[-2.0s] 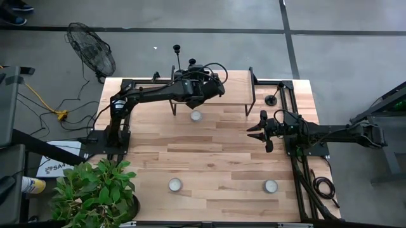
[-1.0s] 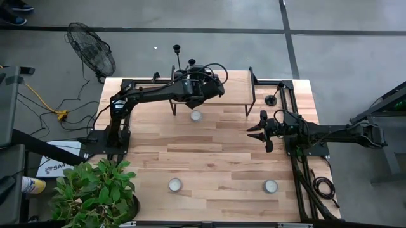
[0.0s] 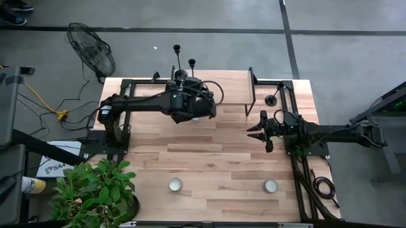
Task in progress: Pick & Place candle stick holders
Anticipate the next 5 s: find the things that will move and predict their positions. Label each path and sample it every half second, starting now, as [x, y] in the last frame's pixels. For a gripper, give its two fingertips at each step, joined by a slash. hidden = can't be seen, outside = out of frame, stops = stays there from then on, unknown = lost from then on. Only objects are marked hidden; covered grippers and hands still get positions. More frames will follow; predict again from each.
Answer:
robot's left gripper: [184, 75]/[199, 80] [185, 86]/[200, 93] [214, 100]/[225, 113] [218, 103]/[228, 117] [216, 103]/[225, 117] [218, 100]/[225, 115] [222, 107]/[225, 123] [223, 111]/[224, 127] [219, 112]/[221, 128] stops
robot's right gripper: [247, 135]/[246, 131] [247, 135]/[246, 131] [247, 135]/[246, 131] [247, 133]/[246, 130] [249, 123]/[249, 120] [286, 86]/[291, 85] [282, 96]/[288, 96] [275, 93]/[284, 96] [274, 88]/[283, 90] stops

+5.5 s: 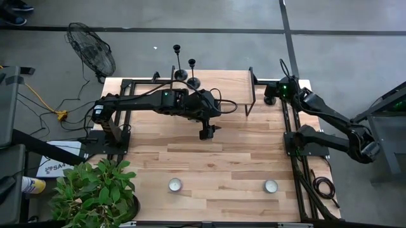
black candlestick holder: [274, 94] [273, 94] [273, 94] [273, 94] [271, 94] [271, 95] [271, 96] [273, 98] [273, 102] [267, 107] [258, 109]
robot's left gripper: [219, 112]/[220, 128] [219, 112]/[220, 128] [219, 112]/[220, 128] [218, 112]/[219, 128] [218, 112]/[219, 128] [218, 112]/[219, 128] [219, 112]/[221, 127] [230, 106]/[234, 122] [245, 99]/[249, 115] [255, 102]/[258, 117] [252, 95]/[258, 110]
robot's right gripper: [275, 88]/[277, 88] [275, 91]/[278, 91] [270, 85]/[279, 87] [271, 85]/[278, 86] [273, 85]/[276, 86] [270, 86]/[274, 86] [271, 88]/[275, 88] [278, 87]/[281, 85] [283, 92]/[284, 88] [274, 96]/[273, 92] [255, 101]/[254, 97]

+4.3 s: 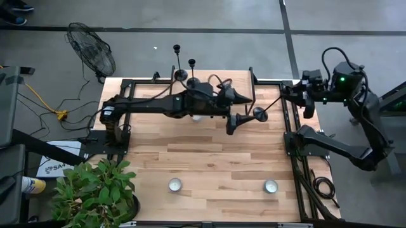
black candlestick holder: [271, 106] [261, 108] [252, 111] [244, 113] [243, 111] [243, 111] [242, 110] [231, 100] [208, 92] [188, 96] [185, 98]
robot's left gripper: [252, 102]/[256, 118] [254, 96]/[259, 111] [249, 95]/[256, 109] [250, 97]/[254, 106] [249, 101]/[250, 102] [249, 102]/[250, 102] [248, 102]/[249, 103] [237, 91]/[238, 92] [209, 80]/[210, 80] [189, 88]/[190, 89] [185, 90]/[186, 91]
robot's right gripper: [279, 95]/[279, 91] [262, 98]/[262, 94] [250, 104]/[249, 100] [249, 104]/[248, 100] [248, 102]/[247, 98] [248, 101]/[247, 97] [248, 99]/[247, 92] [252, 90]/[254, 80] [263, 79]/[269, 71] stops

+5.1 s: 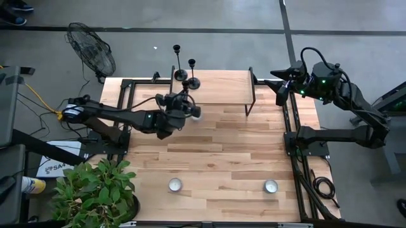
black candlestick holder: [185, 98] [183, 86] [183, 81] [182, 82] [181, 83] [181, 81] [181, 79] [182, 80] [180, 81] stops
robot's left gripper: [186, 88]/[187, 89] [184, 77]/[185, 77] [182, 73]/[184, 74] [180, 75]/[182, 75] [180, 75]/[181, 75] [178, 72]/[180, 73] [181, 72]/[182, 72] [181, 73]/[183, 73] [180, 73]/[188, 75] [180, 72]/[191, 74] [179, 69]/[190, 72]

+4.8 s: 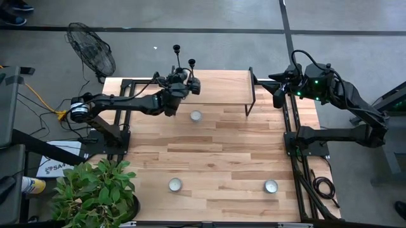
robot's left gripper: [179, 71]/[190, 73] [179, 71]/[190, 73] [179, 75]/[190, 78] [180, 81]/[192, 84] [187, 95]/[198, 101] [193, 111]/[203, 118] [205, 126]/[211, 136] [207, 136]/[210, 147] [204, 138]/[208, 149] stops
robot's right gripper: [262, 85]/[268, 77] [262, 86]/[268, 78] [262, 86]/[268, 78] [263, 88]/[269, 80] [263, 89]/[269, 81] [265, 108]/[268, 101] [269, 134]/[273, 129] [262, 155]/[268, 153] [261, 178]/[269, 175] [259, 185]/[268, 184] [258, 188]/[268, 186]

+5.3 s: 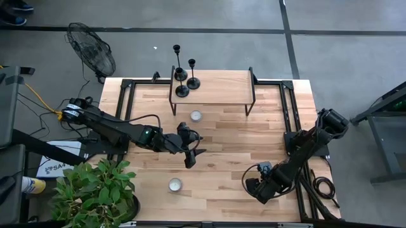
robot's right gripper: [258, 188]/[268, 186] [258, 187]/[268, 185] [259, 188]/[269, 187] [259, 188]/[269, 186] [258, 189]/[268, 187] [260, 189]/[268, 187] [261, 189]/[268, 187] [261, 189]/[267, 188] [264, 189]/[267, 188] [265, 189]/[266, 189] [259, 190]/[259, 190]

